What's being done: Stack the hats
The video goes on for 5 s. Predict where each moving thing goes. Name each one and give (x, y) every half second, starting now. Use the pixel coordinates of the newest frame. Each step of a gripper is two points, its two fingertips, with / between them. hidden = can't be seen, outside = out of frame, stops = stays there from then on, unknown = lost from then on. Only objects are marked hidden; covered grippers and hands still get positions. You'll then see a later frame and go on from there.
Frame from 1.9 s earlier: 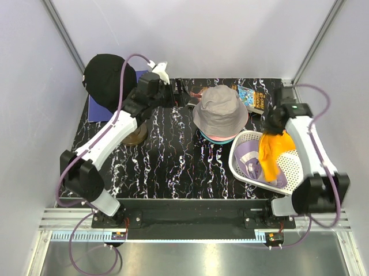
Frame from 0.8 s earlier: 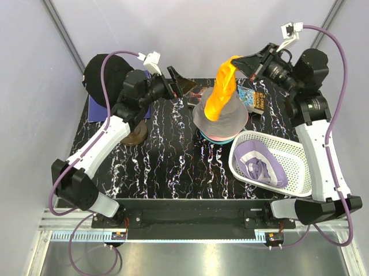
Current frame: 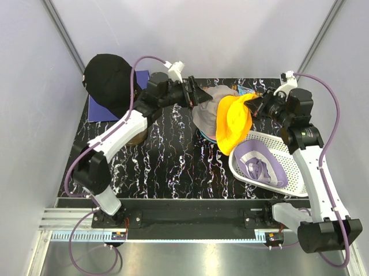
yellow bucket hat: (234, 121) (235, 121) (235, 120) (235, 120) (236, 118) (244, 110) (223, 109) (219, 108) stops
robot's left gripper: (200, 99)/(212, 97) (216, 108)/(223, 108) (219, 110)/(227, 110) (218, 107)/(227, 108) (225, 109)/(227, 109) (231, 99)/(231, 99) (206, 90)/(206, 90) (199, 91)/(199, 91) stops
robot's right gripper: (246, 102)/(246, 102) (245, 109)/(245, 109) (245, 109)/(245, 109) (244, 108)/(244, 108) (243, 109)/(243, 109) (261, 93)/(261, 93) (253, 78)/(266, 81) (239, 96)/(248, 99) (240, 99)/(245, 102) (239, 93)/(242, 95) (238, 97)/(239, 98)

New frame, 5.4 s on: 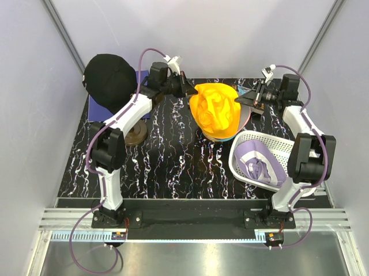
yellow bucket hat: (216, 109) (216, 107) (216, 105) (220, 108) (221, 110) (223, 108) (225, 107) (225, 107) (227, 105) stops
robot's left gripper: (197, 92)/(197, 92) (192, 91)/(192, 91) (197, 85)/(197, 85) (202, 90)/(202, 90) (205, 97)/(205, 97) (205, 103)/(205, 103) (184, 88)/(196, 84) (190, 111)/(199, 105) (199, 108)/(203, 103) (202, 108)/(204, 106) (204, 110)/(206, 107)
robot's right gripper: (235, 100)/(235, 100) (236, 96)/(236, 96) (238, 93)/(238, 93) (245, 97)/(245, 97) (246, 104)/(246, 104) (247, 110)/(247, 110) (251, 110)/(251, 110) stops

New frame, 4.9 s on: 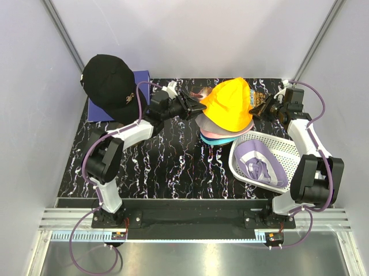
yellow bucket hat: (229, 104) (229, 103) (229, 104) (227, 108) (225, 110) (224, 110) stops
robot's left gripper: (203, 111)/(206, 107) (206, 108)/(206, 108) (204, 107)/(204, 107) (198, 114)/(198, 114) (200, 113)/(200, 113) (200, 111)/(200, 111) (199, 99)/(201, 98) (185, 91)/(194, 87) (185, 106)/(193, 102) (189, 117)/(195, 110) (192, 117)/(198, 110)
robot's right gripper: (251, 112)/(251, 112) (252, 112)/(252, 112) (257, 101)/(257, 101) (254, 108)/(254, 108) (249, 113)/(249, 113) (246, 118)/(246, 118) (234, 124)/(236, 124) (253, 127)/(263, 131) (251, 104)/(257, 108) (247, 98)/(251, 102) (241, 99)/(244, 103)

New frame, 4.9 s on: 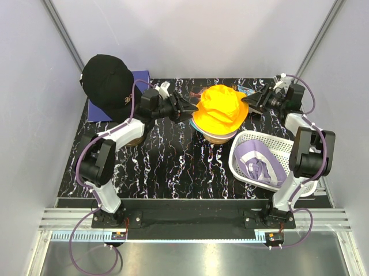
purple bucket hat: (260, 163) (260, 163) (260, 163) (260, 163) (260, 163) (260, 163) (261, 164) (262, 166) (265, 167) (269, 145) (271, 92)
robot's left gripper: (192, 115)/(197, 109) (195, 118)/(199, 114) (198, 116)/(198, 116) (199, 116)/(199, 116) (196, 115)/(198, 113) (180, 110)/(196, 106) (171, 107)/(189, 106) (168, 103)/(186, 101) (165, 101)/(183, 98) (162, 100)/(179, 95) (164, 101)/(180, 96)
robot's right gripper: (242, 99)/(245, 103) (240, 100)/(242, 103) (240, 106)/(240, 106) (236, 111)/(236, 111) (236, 114)/(241, 116) (248, 125)/(258, 128) (233, 156)/(244, 157) (236, 163)/(247, 165) (239, 167)/(245, 167) (258, 135)/(258, 135) (270, 57)/(270, 57)

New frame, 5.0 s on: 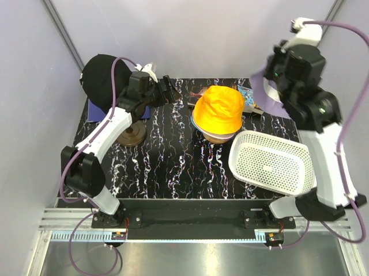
purple bucket hat: (272, 93) (226, 65) (222, 68) (219, 72) (220, 77) (223, 83) (225, 89) (226, 90) (227, 91) (225, 94) (223, 100)
robot's left gripper: (164, 101)/(180, 96) (165, 99)/(181, 94) (165, 98)/(181, 94) (164, 98)/(181, 94) (167, 95)/(182, 91) (180, 97)/(194, 92) (196, 96)/(205, 89) (204, 94)/(208, 89) (209, 88)/(209, 88) (202, 96)/(202, 96) (198, 107)/(198, 107)
robot's right gripper: (270, 57)/(270, 57) (223, 33)/(223, 33) (223, 32)/(223, 32) (218, 53)/(218, 53) (231, 80)/(231, 80) (226, 109)/(226, 109) (226, 110)/(226, 110) (226, 110)/(226, 110) (225, 110)/(225, 110) (231, 114)/(231, 114) (239, 121)/(239, 121)

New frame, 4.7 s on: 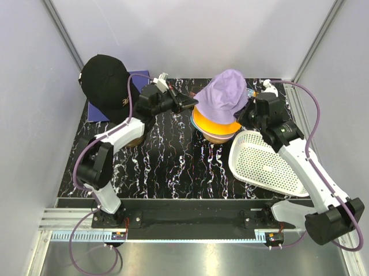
purple bucket hat: (223, 97) (223, 101) (223, 103) (222, 103) (221, 104) (220, 105) (219, 106) (218, 105) stops
robot's left gripper: (197, 101)/(197, 101) (199, 106)/(199, 106) (198, 106)/(198, 106) (197, 104)/(197, 104) (196, 103)/(196, 103) (196, 103)/(196, 103) (197, 102)/(197, 102) (197, 97)/(197, 97) (188, 92)/(198, 91) (180, 80)/(193, 79) (189, 117)/(200, 114)
robot's right gripper: (236, 115)/(236, 115) (244, 120)/(250, 123) (256, 104)/(264, 111) (246, 104)/(250, 112) (243, 104)/(245, 110) (244, 112)/(244, 112) (242, 113)/(242, 113) (231, 117)/(231, 117) (234, 128)/(245, 131) (258, 104)/(269, 110) (234, 101)/(242, 106)

